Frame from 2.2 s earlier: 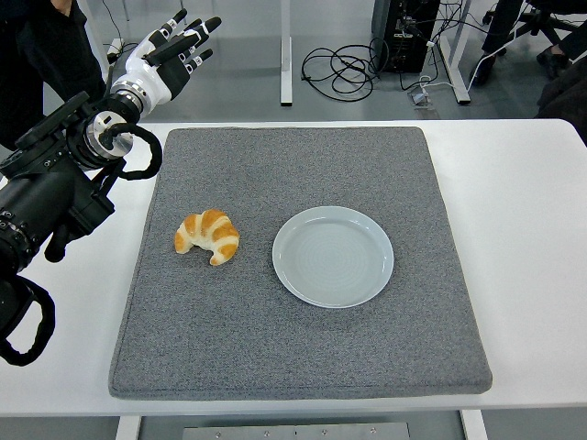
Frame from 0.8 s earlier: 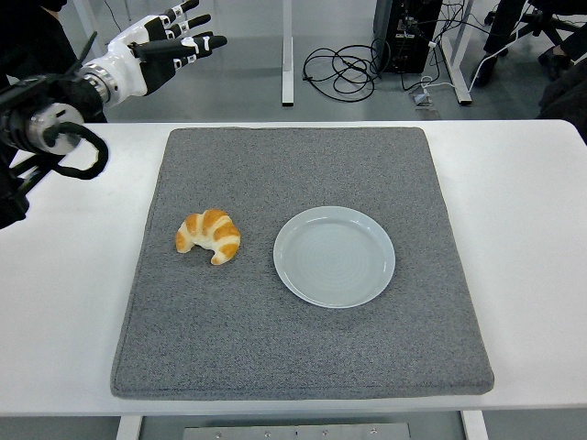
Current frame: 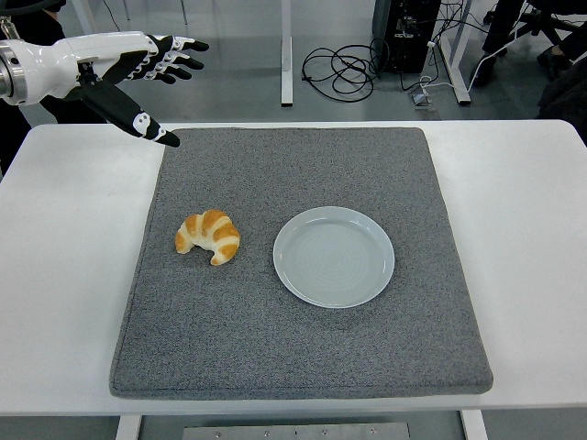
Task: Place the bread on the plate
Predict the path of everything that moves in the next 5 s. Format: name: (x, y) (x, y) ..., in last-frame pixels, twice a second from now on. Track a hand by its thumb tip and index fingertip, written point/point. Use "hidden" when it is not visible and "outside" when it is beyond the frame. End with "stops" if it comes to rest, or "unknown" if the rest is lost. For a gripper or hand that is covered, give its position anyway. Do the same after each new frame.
croissant: (208, 235) (208, 235) (208, 235) (208, 235) (208, 235) (209, 235) (214, 236) (215, 236) (215, 236) (216, 236) (218, 220)
white and black robot hand: (178, 143)/(207, 47) (153, 181)/(197, 90) (134, 214)/(184, 133) (181, 249)/(224, 171) (187, 255)/(227, 181) (193, 254)/(230, 181) (209, 256)/(244, 187) (216, 253)/(251, 181) (216, 254)/(250, 187) (215, 253)/(247, 201) (212, 239)/(246, 208)

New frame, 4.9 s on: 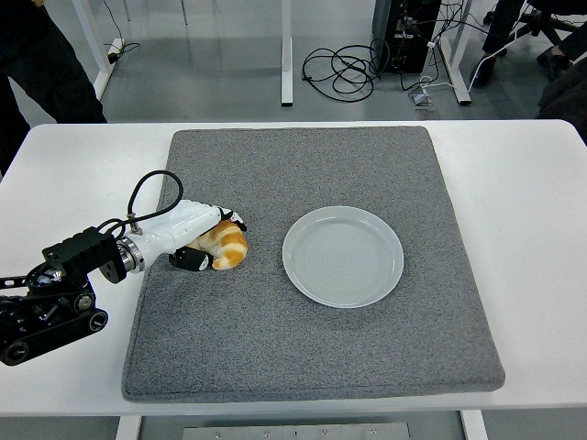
croissant: (218, 242) (217, 134) (218, 76) (230, 71) (313, 98) (370, 131) (385, 160) (368, 246) (355, 268) (354, 268) (357, 272)
white and black robot hand: (212, 260)/(246, 229) (212, 154)/(250, 120) (213, 98)/(254, 61) (226, 93)/(266, 57) (303, 117)/(344, 85) (356, 146)/(398, 118) (370, 171)/(412, 148) (352, 251)/(394, 239) (339, 271)/(381, 261) (339, 271)/(380, 261) (351, 286)/(417, 249)

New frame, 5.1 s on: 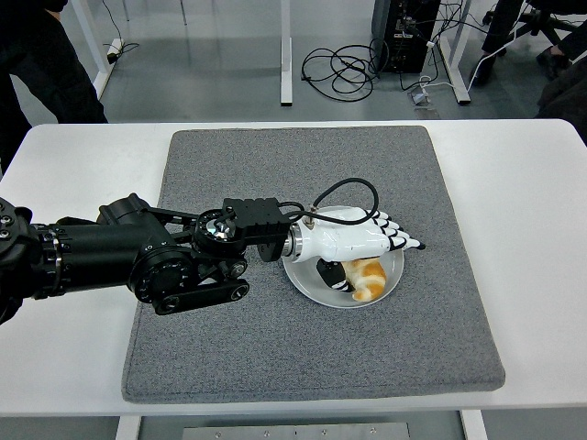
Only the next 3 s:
white and black robot hand: (353, 290)/(425, 247) (336, 275)/(416, 233) (336, 221)/(397, 156) (294, 98)/(303, 42) (202, 4)/(170, 0) (203, 16)/(171, 4) (241, 26)/(213, 11)

